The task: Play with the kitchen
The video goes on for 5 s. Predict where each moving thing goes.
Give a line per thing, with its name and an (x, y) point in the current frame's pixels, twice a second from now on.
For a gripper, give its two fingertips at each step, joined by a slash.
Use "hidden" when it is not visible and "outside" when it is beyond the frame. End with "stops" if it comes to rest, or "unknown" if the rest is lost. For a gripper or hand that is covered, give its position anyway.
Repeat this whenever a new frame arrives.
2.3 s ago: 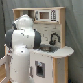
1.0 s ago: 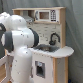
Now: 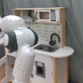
robot gripper: (4, 46)/(9, 45) (2, 48)/(6, 45) outside outside outside outside outside outside outside outside outside

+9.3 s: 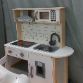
white toy oven door with window: (2, 72) (2, 72) (2, 72) (2, 72) (2, 72) (2, 73) (4, 74) (8, 74) (12, 74) (16, 72) (18, 71)
robot gripper: outside outside outside outside outside outside (3, 72)/(0, 69) (8, 71)/(4, 68) (14, 69)/(9, 66) (19, 67)/(14, 65) (24, 66)/(18, 63)

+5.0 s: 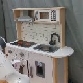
robot gripper: (24, 66)/(18, 63) (20, 64)/(15, 62) (16, 62)/(12, 61) (14, 61)/(9, 60) (12, 60)/(8, 59) (11, 57)/(7, 57) (11, 55)/(7, 56) (11, 53)/(7, 55) (11, 52)/(7, 54) (11, 51)/(7, 54) (11, 51)/(8, 54)

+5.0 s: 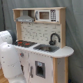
robot gripper: (11, 51)/(8, 54) (11, 50)/(8, 54) (11, 50)/(8, 53) (11, 50)/(9, 53) (10, 50)/(9, 53) (10, 50)/(9, 53) (10, 50)/(10, 53) (9, 50)/(10, 53) (9, 50)/(11, 53) stops

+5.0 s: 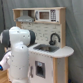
robot gripper: (9, 51)/(11, 53) (8, 51)/(11, 53) (8, 51)/(12, 53) (8, 50)/(12, 53) (7, 51)/(12, 53) (7, 51)/(12, 53) (6, 52)/(11, 54) (6, 53)/(10, 56) (4, 55)/(9, 57) (3, 57)/(8, 59) (2, 58)/(7, 61)

